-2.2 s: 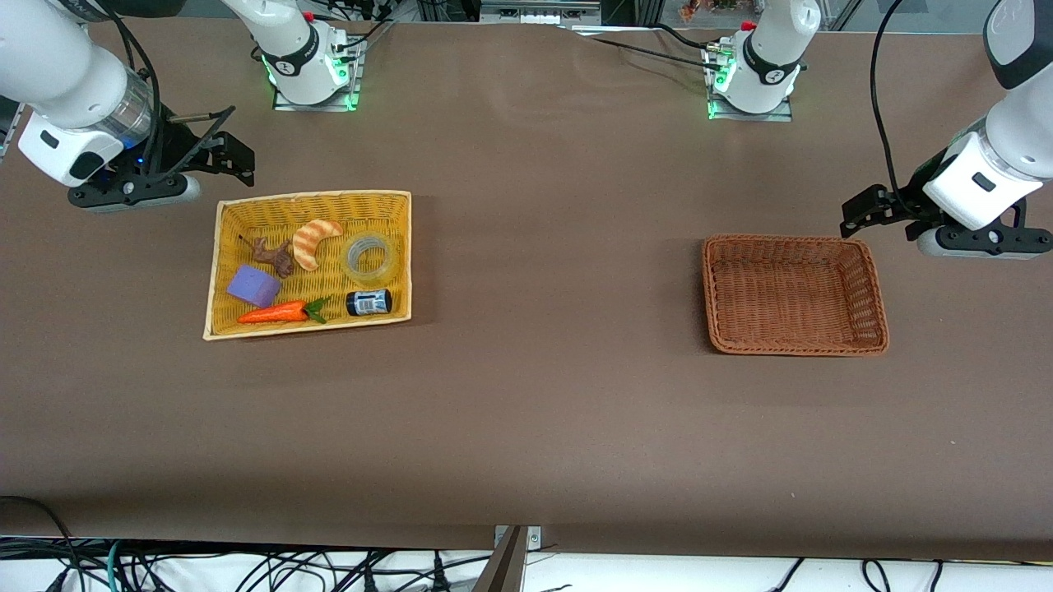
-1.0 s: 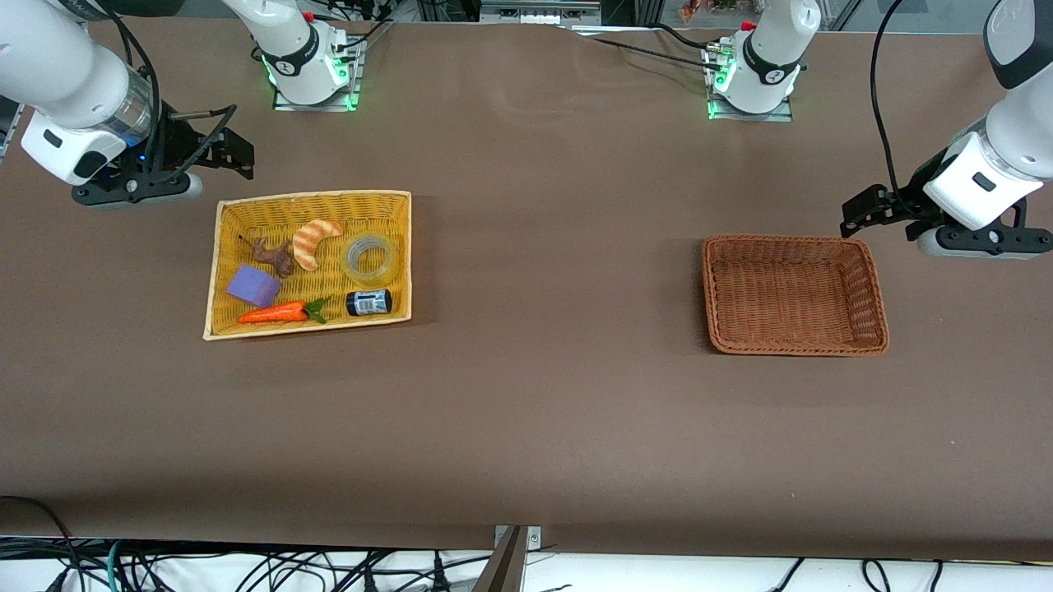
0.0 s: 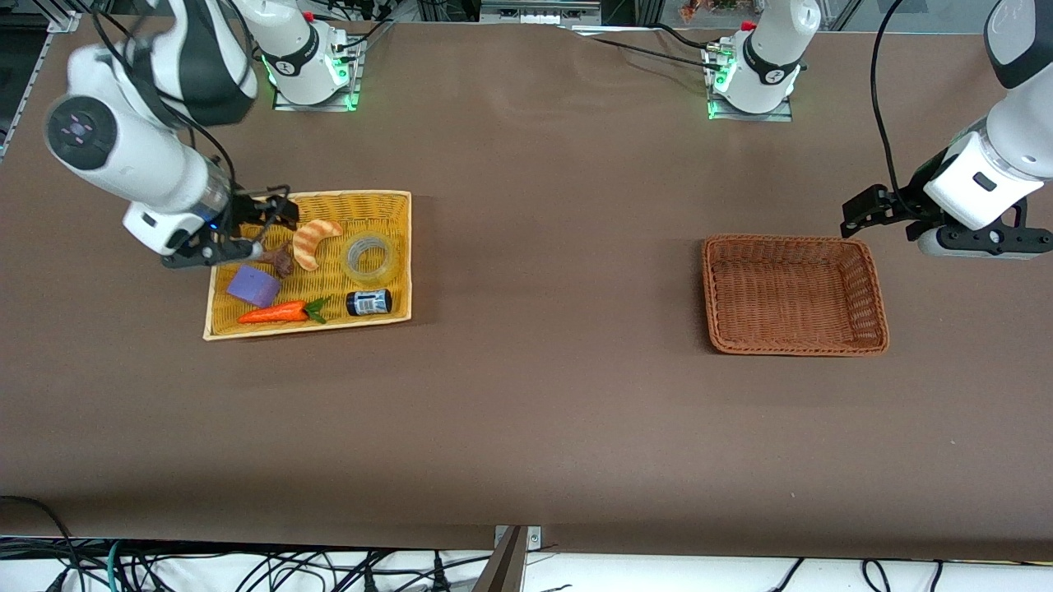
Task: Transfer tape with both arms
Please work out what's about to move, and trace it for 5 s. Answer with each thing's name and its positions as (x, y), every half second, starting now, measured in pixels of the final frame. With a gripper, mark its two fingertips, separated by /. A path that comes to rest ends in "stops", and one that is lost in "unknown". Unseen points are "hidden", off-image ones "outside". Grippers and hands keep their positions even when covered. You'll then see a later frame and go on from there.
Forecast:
yellow tape roll: (370, 258) (370, 258) (370, 258) (367, 259) (366, 261) (438, 252) (487, 252) (536, 252) (573, 252) stops
robot's left gripper: (845, 231)/(905, 234) (845, 231)/(906, 234) (845, 231)/(906, 234) (845, 231)/(906, 234) (845, 231)/(906, 234) (845, 231)/(905, 234) (845, 231)/(905, 234) (845, 231)/(905, 234) (842, 231)/(903, 234) (778, 214)/(836, 225) (621, 222)/(670, 234)
robot's right gripper: (240, 233)/(291, 226) (291, 265)/(335, 257) (313, 269)/(353, 262) (327, 266)/(353, 261) (325, 267)/(335, 265) (422, 246)/(433, 246) (530, 236)/(540, 238) (550, 243)/(559, 246) (527, 247)/(564, 258) (317, 213)/(377, 216) (173, 206)/(237, 198)

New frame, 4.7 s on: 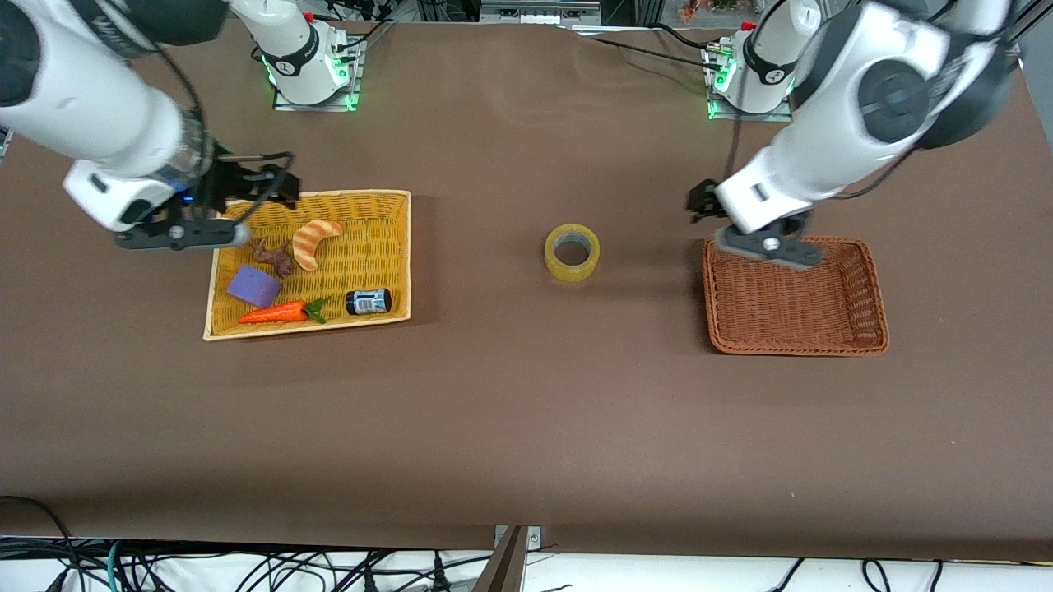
yellow tape roll: (573, 252) (573, 252) (573, 252) (590, 252) (632, 257) (709, 273) (786, 289) (799, 293) stops
robot's left gripper: (696, 217)/(751, 231) (575, 222)/(620, 234) (575, 245)/(614, 260) (579, 257)/(599, 266) (636, 262)/(646, 264) (789, 289)/(800, 293) (801, 289)/(826, 303) (813, 291)/(867, 315) (869, 260)/(937, 268) (864, 249)/(926, 250) (858, 236)/(920, 238)
robot's right gripper: (228, 206)/(291, 203) (142, 206)/(206, 197) (128, 207)/(192, 198) (130, 206)/(194, 197) (134, 189)/(197, 181) (111, 189)/(176, 182) (115, 193)/(179, 187) (115, 193)/(179, 187) (115, 193)/(179, 187) (115, 193)/(179, 187) (101, 193)/(165, 188)

